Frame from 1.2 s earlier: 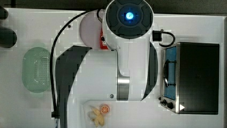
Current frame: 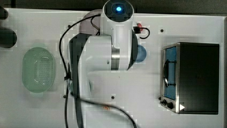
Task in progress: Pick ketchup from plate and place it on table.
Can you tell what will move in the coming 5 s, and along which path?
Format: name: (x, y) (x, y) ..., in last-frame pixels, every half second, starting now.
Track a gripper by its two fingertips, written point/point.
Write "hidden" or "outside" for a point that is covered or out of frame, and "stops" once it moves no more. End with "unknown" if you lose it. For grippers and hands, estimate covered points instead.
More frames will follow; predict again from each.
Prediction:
red ketchup bottle: hidden hidden hidden hidden hidden hidden hidden hidden (128, 52) (125, 58) (123, 63)
gripper: (119, 54)/(103, 44) (119, 47)/(104, 43) (117, 40)/(102, 39) (112, 37)/(98, 37) (110, 35)/(99, 35) (110, 35)/(100, 35) (112, 38)/(101, 37) (128, 26)/(115, 25) (136, 57)/(123, 55) (130, 73)/(119, 70) (128, 75)/(116, 72)

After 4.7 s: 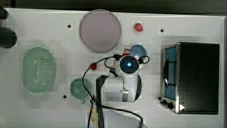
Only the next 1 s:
gripper: (128, 75)/(118, 72) (130, 72)/(115, 68) (130, 61)/(115, 54)

